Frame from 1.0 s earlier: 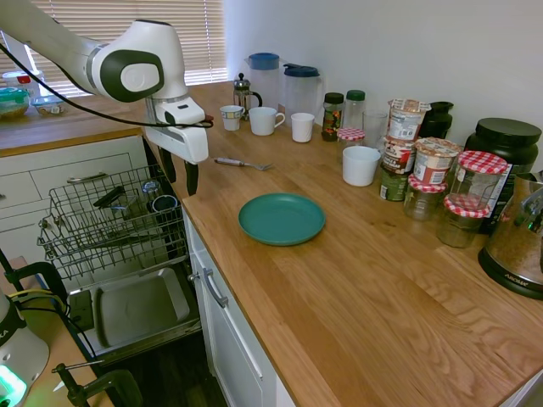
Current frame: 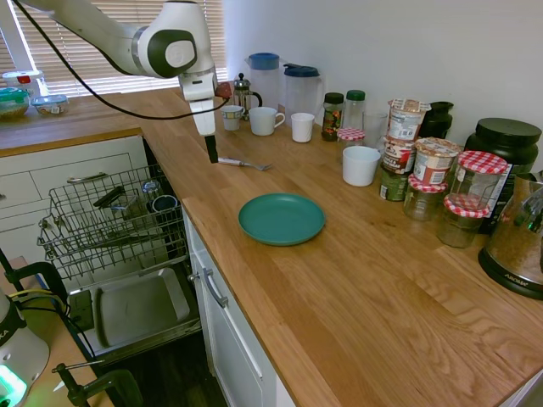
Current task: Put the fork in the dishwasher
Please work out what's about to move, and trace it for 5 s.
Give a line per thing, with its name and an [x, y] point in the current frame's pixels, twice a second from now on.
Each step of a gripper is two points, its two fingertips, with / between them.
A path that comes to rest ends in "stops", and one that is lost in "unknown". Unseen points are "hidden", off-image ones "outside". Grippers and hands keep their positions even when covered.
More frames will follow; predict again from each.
metal fork with white handle: [242, 164] [242, 164] [242, 164] [242, 164] [242, 164] [242, 164] [242, 164] [247, 160] [243, 144] [181, 129] [126, 145]
robot gripper with black fingers: [214, 163]/[215, 155] [227, 158]/[234, 145] [231, 164]/[242, 151] [237, 171]/[250, 159] [238, 173]/[253, 163] [244, 171]/[254, 164] [251, 169]/[256, 167] [260, 164]/[262, 162] [256, 148]/[260, 146] [199, 131]/[203, 129] [145, 143]/[148, 141]

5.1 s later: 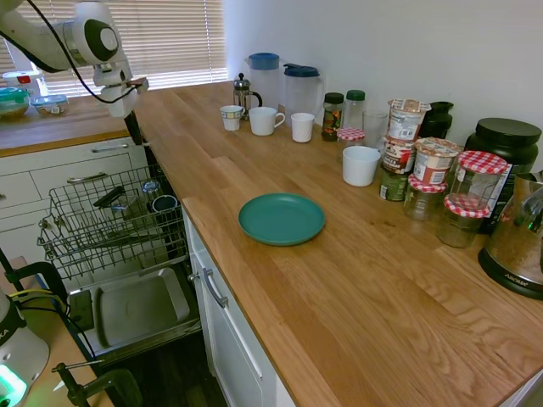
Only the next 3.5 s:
metal fork with white handle: [119, 148] [102, 164] [85, 180] [95, 212] [101, 230] [107, 242] [110, 246] [110, 246]
robot gripper with black fingers: [137, 145]/[141, 143] [120, 161]/[123, 159] [103, 177]/[105, 176] [112, 209]/[114, 206] [118, 226]/[120, 224] [121, 237]/[122, 230] [124, 233]/[120, 219] [125, 220]/[119, 208]

